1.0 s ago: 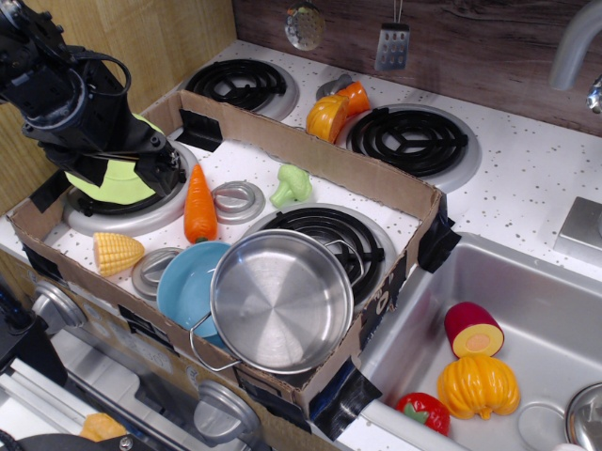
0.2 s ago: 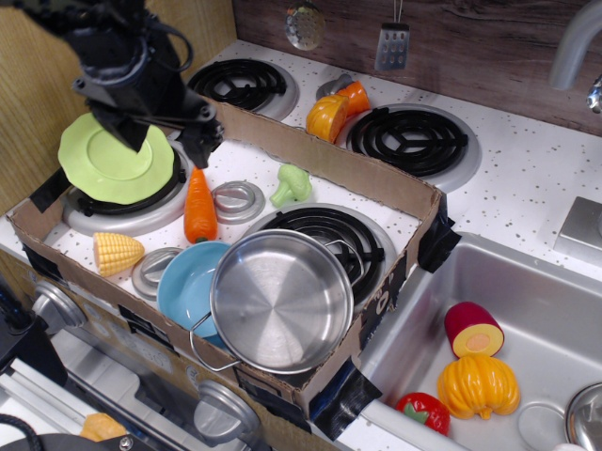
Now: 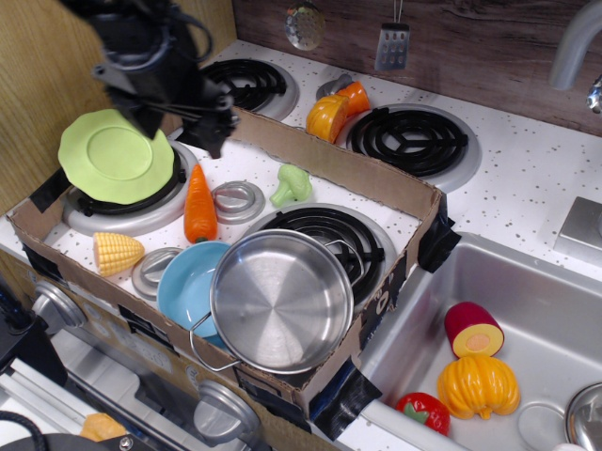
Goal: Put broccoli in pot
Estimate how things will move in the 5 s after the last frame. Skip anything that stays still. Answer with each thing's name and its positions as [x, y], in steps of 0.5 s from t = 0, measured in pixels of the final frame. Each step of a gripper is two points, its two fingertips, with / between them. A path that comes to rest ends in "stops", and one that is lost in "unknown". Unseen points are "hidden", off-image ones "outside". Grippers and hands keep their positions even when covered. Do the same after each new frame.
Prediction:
green toy broccoli: [292, 185] [292, 185] [292, 185] [292, 185] [292, 185] [282, 162] [273, 139] [243, 133] [235, 196] [279, 273] [314, 320]
black robot gripper: [151, 138]/[216, 158] [202, 166]/[262, 187] [243, 170]/[294, 192] [254, 184]/[302, 200] [262, 192]/[308, 206] [259, 171]/[297, 187] [255, 151]/[286, 168] [219, 148]/[264, 164] [201, 214]/[261, 231] [211, 239]/[286, 257] [215, 251]/[298, 272]

